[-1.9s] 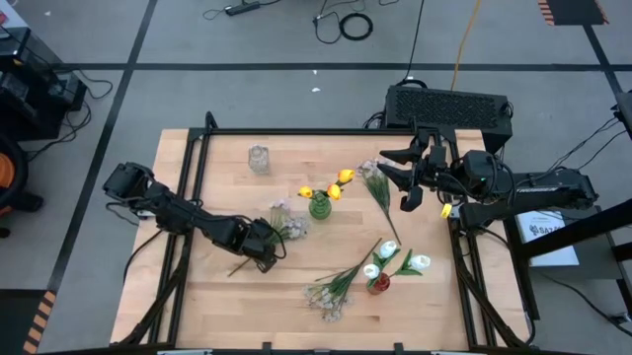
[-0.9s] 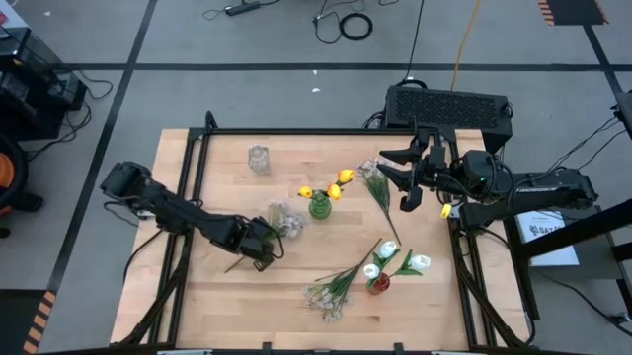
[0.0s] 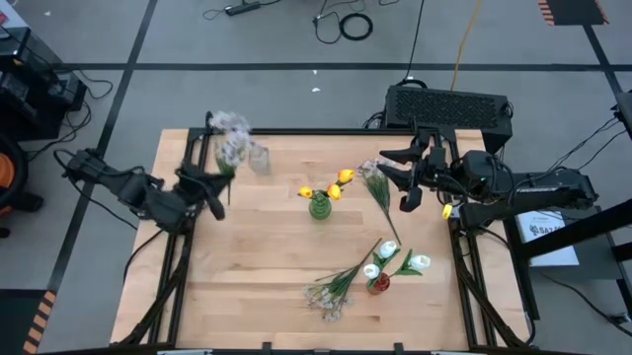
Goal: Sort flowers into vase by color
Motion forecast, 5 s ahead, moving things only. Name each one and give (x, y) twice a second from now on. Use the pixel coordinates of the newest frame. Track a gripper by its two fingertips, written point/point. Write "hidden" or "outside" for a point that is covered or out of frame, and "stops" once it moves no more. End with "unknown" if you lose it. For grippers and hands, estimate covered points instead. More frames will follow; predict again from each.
pale lilac flower bunch: (230, 149) (186, 123) (202, 113) (193, 80) (218, 77) (223, 99) (220, 103) (220, 104) (225, 104) (229, 105) (232, 109)
robot's left gripper: (235, 175)/(235, 176) (217, 140)/(218, 142) (231, 127)/(232, 128) (227, 87)/(228, 88) (243, 103)/(243, 104) (241, 115)/(241, 116) (240, 124)/(240, 125) (239, 124)/(239, 124) (243, 124)/(244, 125) (247, 124)/(247, 125) (249, 127)/(249, 129)
robot's right gripper: (377, 165)/(379, 153) (379, 162)/(381, 150) (369, 148)/(373, 137) (369, 149)/(373, 138) (368, 150)/(372, 139) (366, 153)/(370, 142) (367, 150)/(371, 139) (368, 144)/(372, 134) (368, 138)/(374, 128) stops

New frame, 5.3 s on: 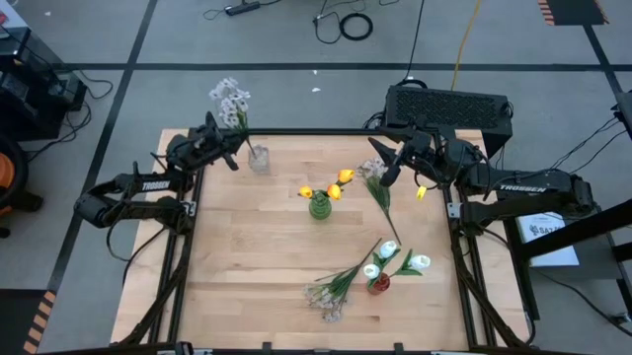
pale lilac flower bunch: (234, 111) (238, 114) (244, 121) (241, 122) (239, 121) (243, 122) (241, 122) (236, 125) stops
robot's left gripper: (248, 131)/(249, 133) (246, 131)/(248, 134) (246, 130)/(249, 135) (237, 122)/(242, 130) (232, 122)/(236, 130) (241, 130)/(244, 137) (241, 134)/(245, 139) (224, 136)/(230, 142) (208, 133)/(215, 141) (205, 137)/(209, 149) (206, 138)/(210, 151)
robot's right gripper: (368, 138)/(374, 128) (368, 138)/(374, 128) (368, 138)/(374, 128) (368, 140)/(373, 130) (374, 135)/(381, 126) (375, 135)/(381, 126) (375, 136)/(381, 127) (375, 136)/(381, 127) (375, 136)/(381, 127) (375, 135)/(382, 126) (384, 115)/(391, 109)

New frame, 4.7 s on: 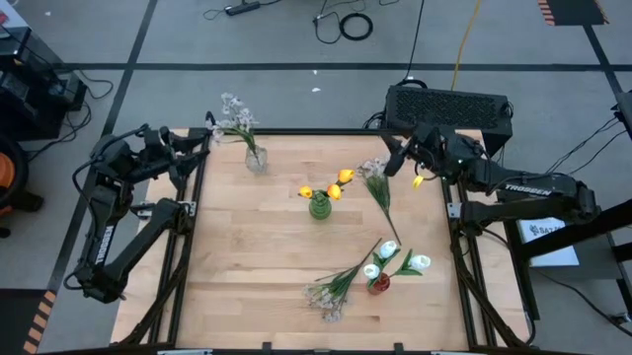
pale lilac flower bunch: (378, 189) (378, 189) (378, 189) (378, 189) (378, 189) (379, 189) (376, 187) (368, 172) (371, 137) (381, 107) (379, 99)
robot's left gripper: (206, 138)/(210, 150) (208, 135)/(213, 149) (233, 122)/(237, 134) (250, 138)/(254, 151) (257, 147)/(260, 161) (262, 150)/(264, 164) (261, 150)/(264, 164) (261, 150)/(264, 164) (262, 149)/(264, 163) (262, 147)/(264, 162) (270, 146)/(271, 161)
robot's right gripper: (378, 129)/(384, 121) (382, 117)/(389, 111) (383, 151)/(389, 146) (394, 186)/(402, 180) (379, 203)/(392, 194) (378, 208)/(390, 197) (382, 203)/(386, 199) (377, 190)/(378, 190) (393, 143)/(393, 143) (395, 125)/(395, 125) (373, 123)/(373, 122)

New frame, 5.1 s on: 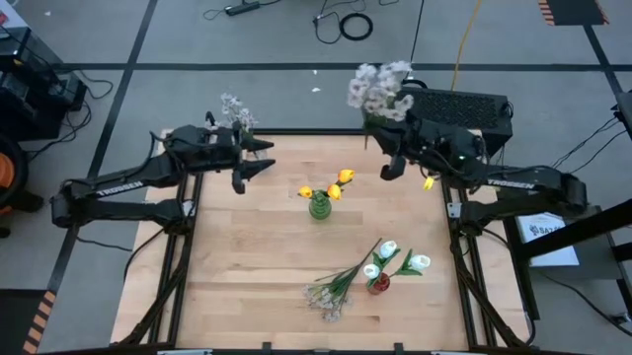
pale lilac flower bunch: (378, 99) (344, 95) (289, 114) (286, 119) (281, 122) (279, 123) (273, 123) (259, 117) (257, 120) stops
robot's left gripper: (273, 145)/(275, 161) (285, 130)/(286, 148) (293, 139)/(293, 159) (300, 138)/(299, 165) (308, 139)/(307, 163) (307, 148)/(306, 162) (304, 153)/(304, 154) (279, 146)/(279, 148) (264, 145)/(264, 147) stops
robot's right gripper: (368, 123)/(368, 122) (339, 120)/(339, 120) (300, 138)/(301, 137) (298, 143)/(298, 143) (297, 145)/(297, 144) (297, 146)/(297, 145) (296, 149)/(297, 145) (311, 146)/(314, 126) (371, 143)/(376, 124) (371, 157)/(375, 140) (368, 158)/(372, 141)

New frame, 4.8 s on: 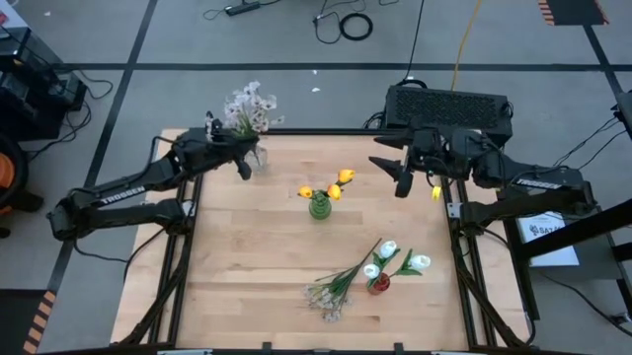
pale lilac flower bunch: (252, 118) (255, 127) (257, 135) (260, 142) (262, 143) (260, 139) (256, 135) (252, 133) (249, 134) (253, 135) (255, 136)
robot's left gripper: (258, 138)/(259, 139) (260, 151)/(261, 152) (259, 148)/(260, 149) (259, 149)/(260, 150) (263, 149)/(263, 150) (263, 147)/(263, 148) (259, 143)/(259, 144) (256, 142)/(257, 143) (252, 138)/(257, 143) (250, 138)/(257, 145) (247, 143)/(253, 150)

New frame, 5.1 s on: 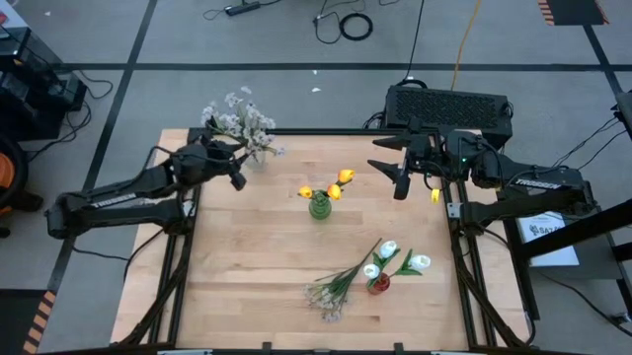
pale lilac flower bunch: (338, 286) (338, 286) (338, 286) (338, 286) (338, 286) (338, 286) (338, 286) (338, 285) (306, 269) (279, 249) (278, 249)
robot's left gripper: (245, 145)/(251, 152) (248, 173)/(249, 183) (271, 199)/(270, 209) (287, 248)/(285, 258) (303, 268)/(302, 277) (313, 280)/(312, 292) (313, 279)/(313, 292) (314, 284)/(314, 285) (276, 262)/(276, 262) (263, 243)/(262, 247) (259, 238)/(259, 243)
robot's right gripper: (368, 161)/(372, 143) (368, 157)/(373, 140) (369, 157)/(374, 139) (369, 158)/(374, 140) (369, 158)/(375, 140) (369, 167)/(374, 150) (369, 168)/(374, 151) (369, 168)/(374, 151) (369, 169)/(374, 151) (364, 200)/(363, 179) (324, 240)/(319, 219)

